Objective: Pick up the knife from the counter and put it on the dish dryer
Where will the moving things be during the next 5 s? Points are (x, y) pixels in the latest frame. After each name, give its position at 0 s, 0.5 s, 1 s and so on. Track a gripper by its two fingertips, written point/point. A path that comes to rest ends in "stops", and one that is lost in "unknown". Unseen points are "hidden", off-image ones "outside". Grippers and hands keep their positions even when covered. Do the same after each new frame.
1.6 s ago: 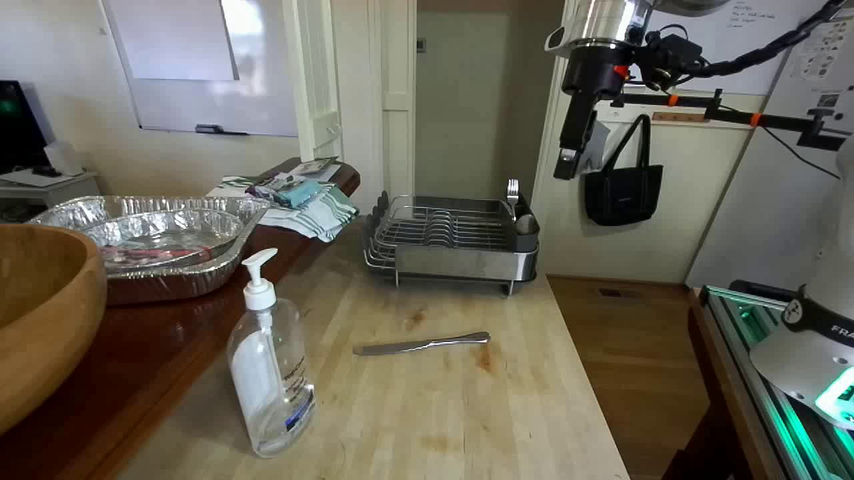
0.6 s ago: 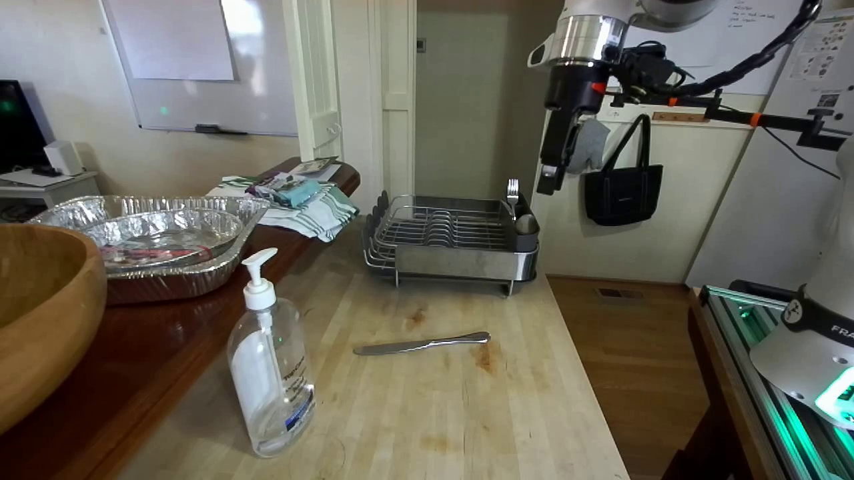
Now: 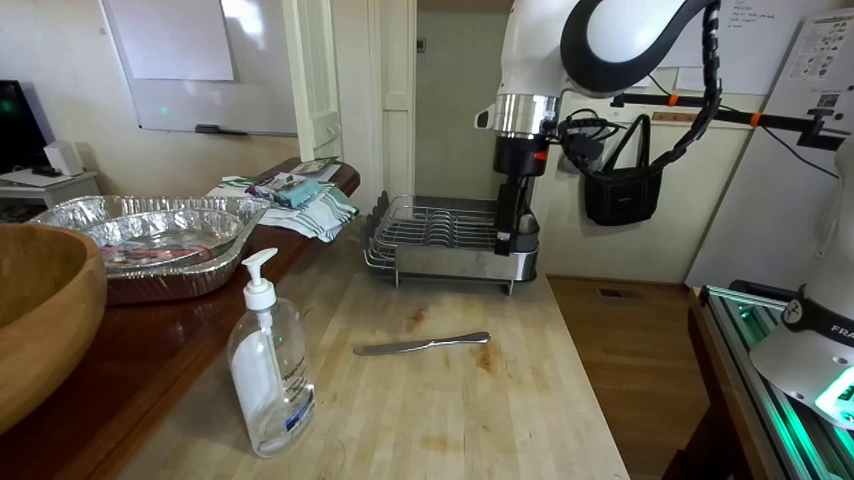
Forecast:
gripper: (510, 239)/(503, 255) (506, 243)/(498, 260) (498, 250)/(491, 268) (479, 273)/(475, 297) (456, 289)/(454, 317) (435, 311)/(434, 342) (427, 327)/(427, 358) (423, 340)/(423, 356) (421, 343)/(421, 350) (419, 344)/(420, 351) (417, 330)/(418, 337)

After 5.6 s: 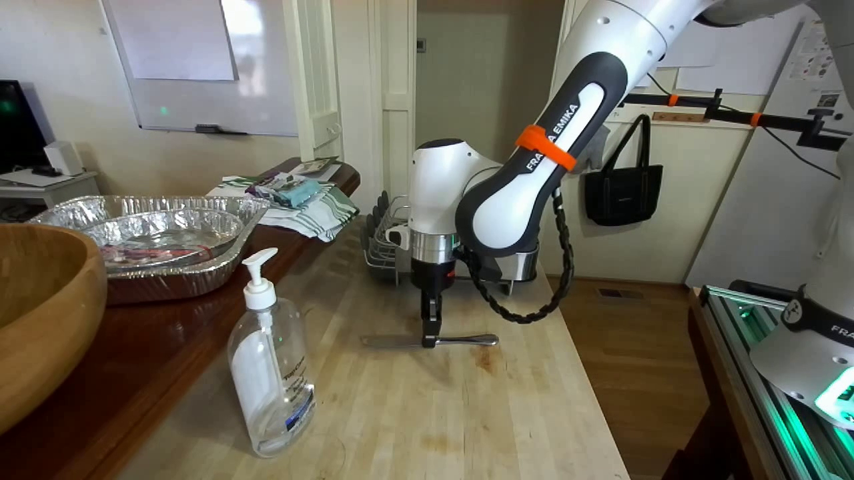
gripper: (429, 338)/(429, 345) (432, 334)/(433, 350) (446, 327)/(451, 357) (454, 331)/(457, 351) (455, 337)/(456, 342) (456, 339)/(457, 344) (456, 337)/(458, 346) (435, 315)/(438, 341) (417, 312)/(418, 343) (402, 318)/(402, 349) (395, 330)/(393, 357)

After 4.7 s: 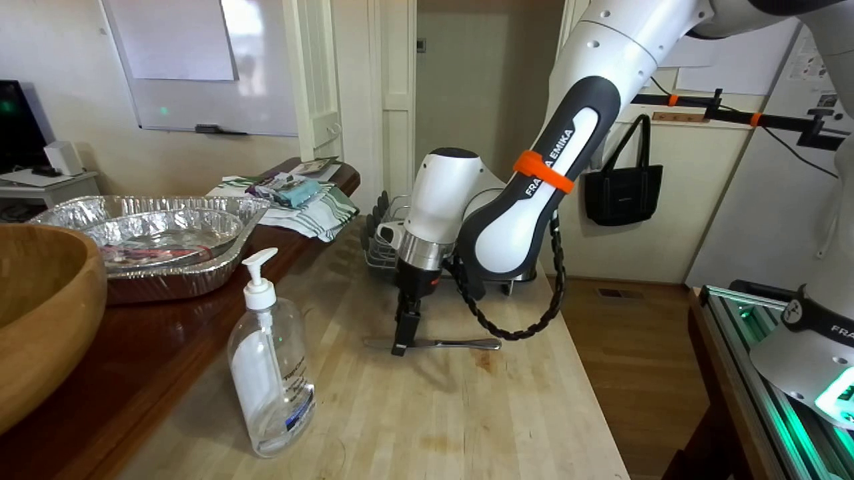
silver table knife: (432, 344) (432, 344) (430, 343) (429, 344) (431, 338) (435, 329) (443, 329) (453, 333) (463, 337) (462, 327) (468, 312)
gripper: (399, 322)/(398, 353) (390, 333)/(389, 352) (384, 339)/(384, 348) (382, 341)/(381, 349) (383, 329)/(382, 338) (391, 318)/(390, 327) (402, 312)/(401, 320) (416, 327)/(416, 335) (418, 332)/(418, 340) (416, 317)/(415, 324) (425, 292)/(423, 300)

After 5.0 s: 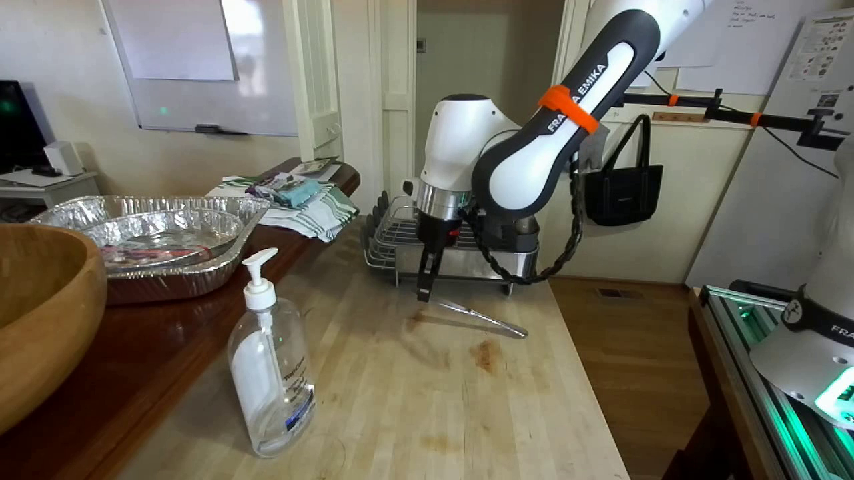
silver table knife: (468, 312) (475, 310) (479, 314) (476, 327) (473, 329) (472, 329) (472, 329) (472, 329) (466, 326) (452, 311) (463, 275)
gripper: (425, 292)/(423, 300) (434, 284)/(432, 291) (437, 295)/(435, 302) (432, 317)/(430, 324) (430, 316)/(426, 330) (450, 308)/(444, 337) (477, 312)/(475, 341) (481, 325)/(480, 337) (474, 327)/(474, 332) (460, 311)/(459, 317) (471, 278)/(470, 283)

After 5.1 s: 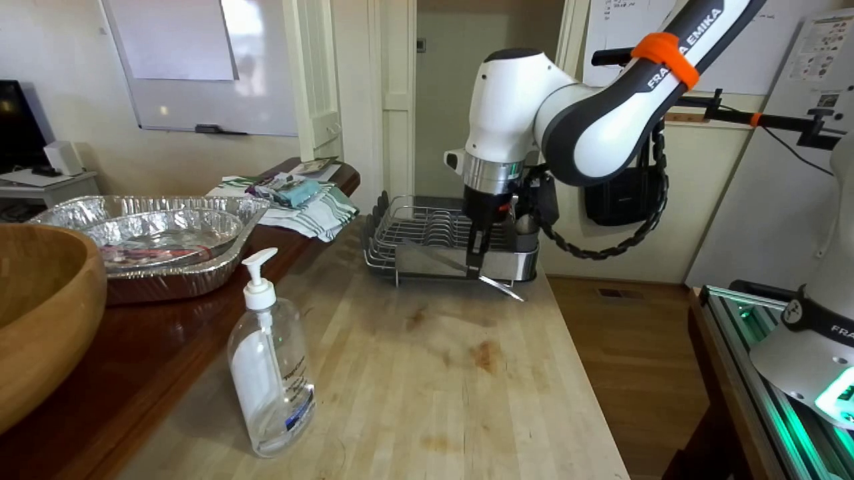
silver table knife: (464, 271) (476, 234) (491, 207) (501, 181) (509, 162) (512, 152) (507, 144) (503, 142) (505, 147) (512, 143) (518, 137)
gripper: (473, 272)/(472, 277) (484, 237)/(483, 242) (500, 209)/(498, 213) (510, 185)/(508, 188) (516, 167)/(513, 169) (519, 156)/(515, 158) (512, 148)/(509, 149) (509, 148)/(505, 150) (509, 155)/(505, 156) (517, 149)/(512, 150) (522, 141)/(518, 142)

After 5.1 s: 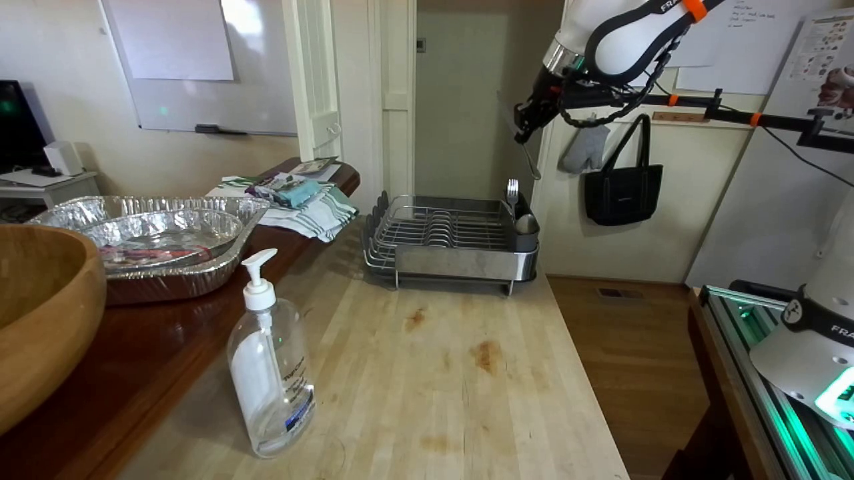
silver table knife: (519, 136) (522, 134) (522, 133) (520, 127) (512, 128) (513, 131) (513, 136) (506, 145) (503, 152) (499, 163) (498, 169)
gripper: (523, 140)/(518, 141) (523, 137)/(519, 137) (523, 137)/(519, 137) (522, 130)/(517, 130) (513, 134)/(508, 134) (516, 134)/(511, 135) (517, 140)/(512, 141) (511, 150)/(506, 150) (506, 157)/(501, 157) (502, 168)/(497, 169) (501, 173)/(496, 173)

